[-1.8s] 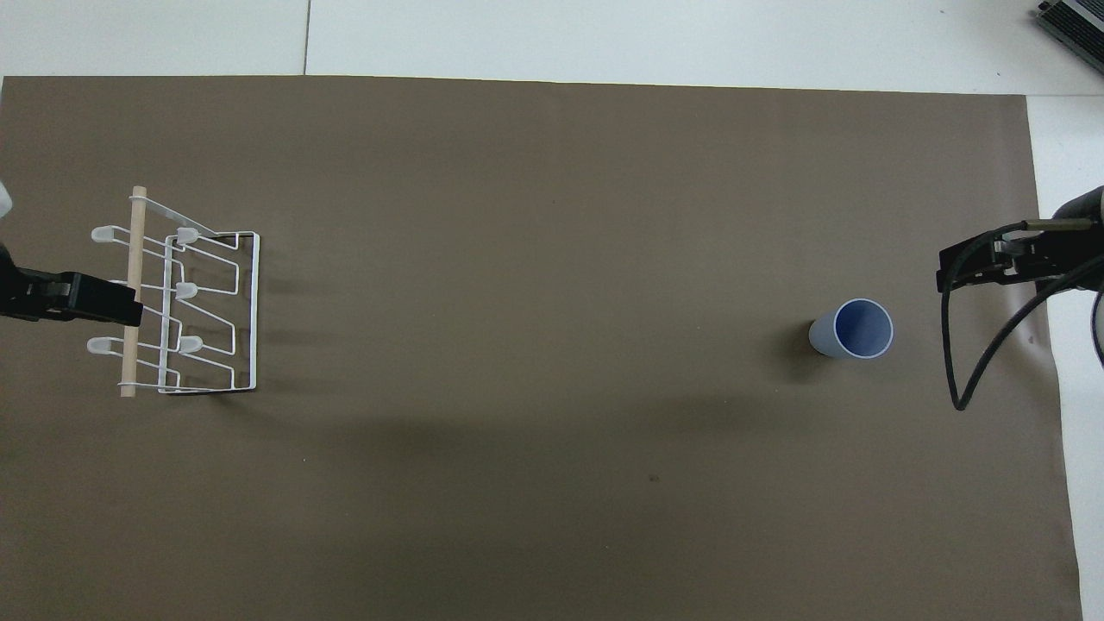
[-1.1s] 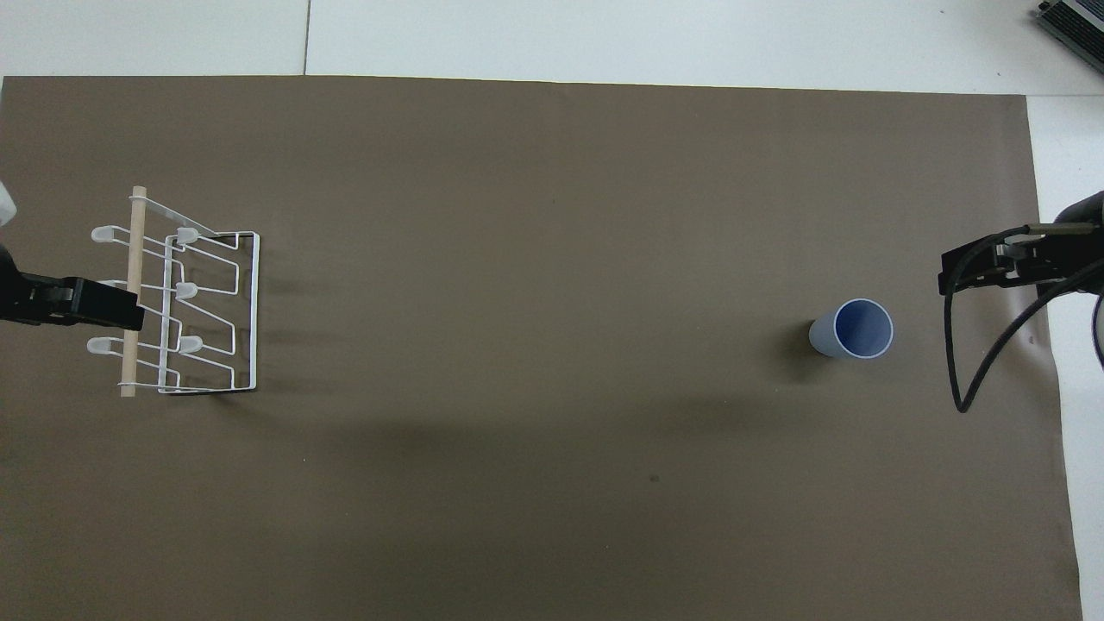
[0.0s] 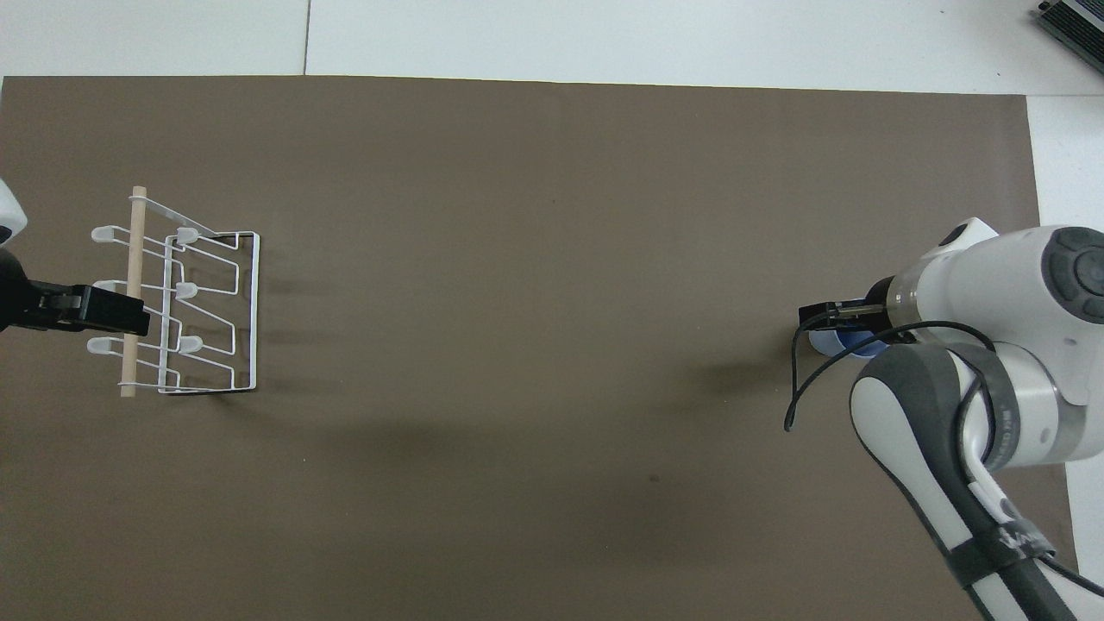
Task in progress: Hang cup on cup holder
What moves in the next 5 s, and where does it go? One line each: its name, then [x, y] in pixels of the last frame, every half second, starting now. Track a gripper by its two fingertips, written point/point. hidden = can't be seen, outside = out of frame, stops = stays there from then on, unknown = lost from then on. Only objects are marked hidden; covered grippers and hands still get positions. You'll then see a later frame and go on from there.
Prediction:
blue plastic cup: [852, 330] [852, 330] [852, 330] [850, 330] [841, 331] [760, 332] [663, 324] [576, 308] [474, 302] [378, 303] [333, 305]
robot's left gripper: [136, 322]/[41, 318] [136, 323]/[40, 319] [136, 323]/[40, 319] [137, 325]/[42, 320] [139, 328]/[44, 323] [145, 334]/[50, 329] [186, 316]/[106, 347] [232, 271]/[198, 355] [237, 228]/[246, 331] [256, 243]/[263, 346] [245, 233]/[253, 340]
robot's right gripper: [875, 320]/[807, 322] [857, 326]/[793, 328] [839, 339]/[793, 340] [818, 338]/[814, 338] [817, 337]/[813, 337] [754, 332]/[751, 332] [671, 331]/[669, 331] [558, 300]/[557, 299] [413, 300]/[411, 299] [335, 306]/[332, 305] [334, 301]/[330, 299]

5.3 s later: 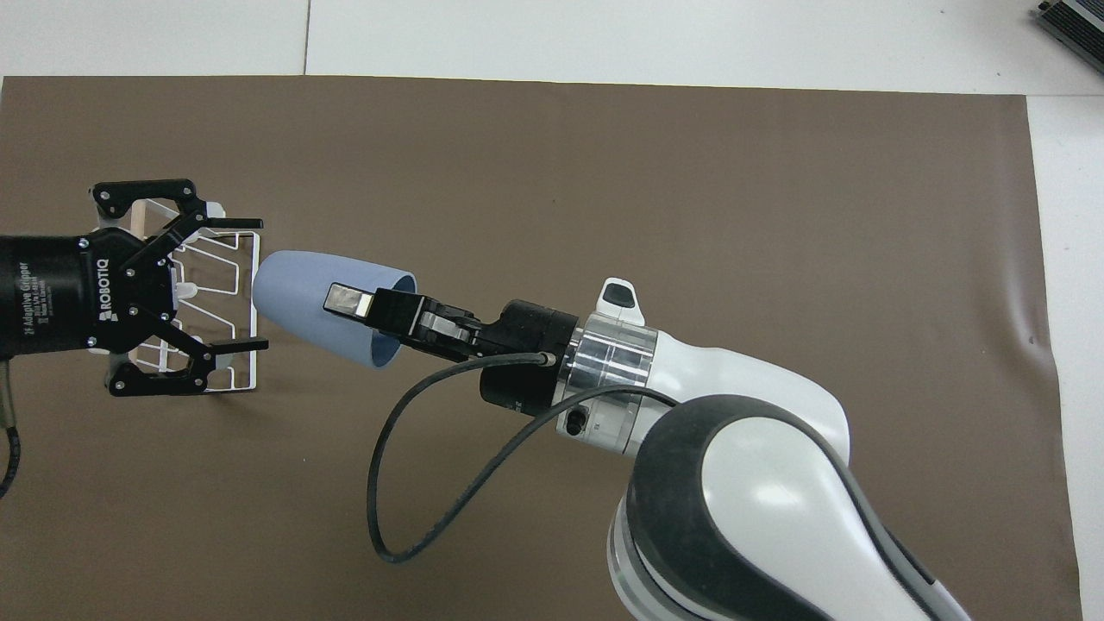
blue plastic cup: [333, 305] [336, 305] [336, 309] [336, 310] [335, 310] [328, 309] [306, 308] [207, 282] [161, 249] [132, 210] [152, 211]
robot's left gripper: [256, 226]/[261, 335] [311, 248]/[303, 353] [323, 253]/[313, 350] [324, 256]/[314, 337] [324, 256]/[314, 336] [320, 257]/[309, 336] [275, 265]/[253, 335] [196, 230]/[161, 292] [115, 186]/[68, 240] [128, 172]/[77, 216] [145, 174]/[96, 214]
robot's right gripper: [334, 301]/[331, 299] [336, 300]/[333, 298] [336, 302]/[333, 300] [336, 304]/[333, 303] [337, 304]/[333, 302] [370, 309]/[337, 277] [451, 268]/[377, 280] [622, 214]/[565, 273] [812, 207]/[754, 264] [982, 248]/[898, 276] [1022, 282]/[929, 284]

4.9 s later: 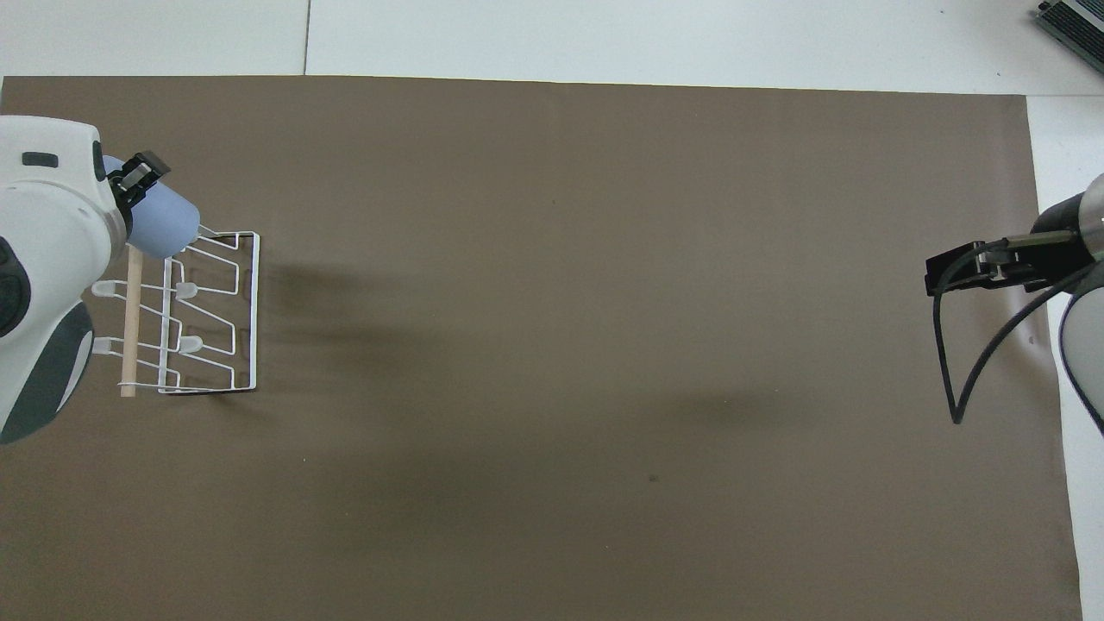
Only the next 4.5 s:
blue plastic cup: [148, 209] [169, 221] [174, 224] [196, 240] [209, 247] stops
robot's left gripper: [139, 172]/[89, 213] [161, 185]/[113, 224] [171, 193]/[118, 233] [182, 189]/[116, 234] [208, 206]/[135, 240] [147, 264]/[53, 278] [109, 293]/[4, 293] [146, 295]/[52, 298] [141, 293]/[44, 292] [135, 298]/[35, 295]

